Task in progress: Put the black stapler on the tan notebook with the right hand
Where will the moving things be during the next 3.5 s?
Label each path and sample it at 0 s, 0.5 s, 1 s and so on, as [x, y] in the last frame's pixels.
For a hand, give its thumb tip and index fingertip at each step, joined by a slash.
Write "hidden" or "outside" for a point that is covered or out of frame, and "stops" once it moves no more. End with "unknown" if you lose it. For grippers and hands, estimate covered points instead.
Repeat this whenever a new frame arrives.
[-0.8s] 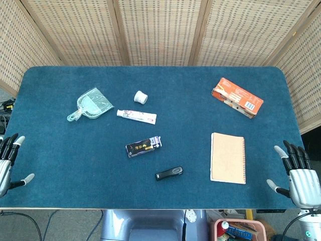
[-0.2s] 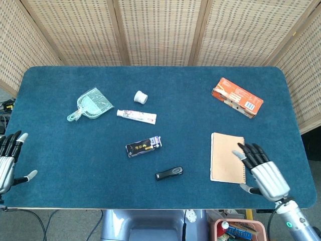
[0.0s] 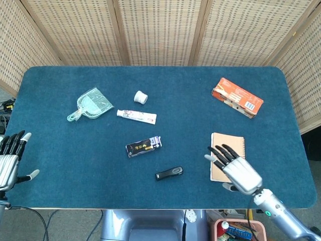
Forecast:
black stapler: [169, 173] [169, 173] [170, 174] [174, 167] [199, 154] [225, 152] [232, 153] [232, 153]
left robot hand: [39, 170]/[31, 133] [37, 166]/[29, 130] [37, 166]/[29, 129] [39, 166]/[31, 130] [41, 168]/[34, 131] [43, 169]/[38, 133] stops
right robot hand: [223, 184]/[205, 156] [180, 188]/[154, 169] [170, 184]/[155, 170] [170, 176]/[158, 162] [196, 164]/[185, 149] [223, 162]/[212, 147] [233, 167]/[217, 145] [247, 169]/[236, 139]

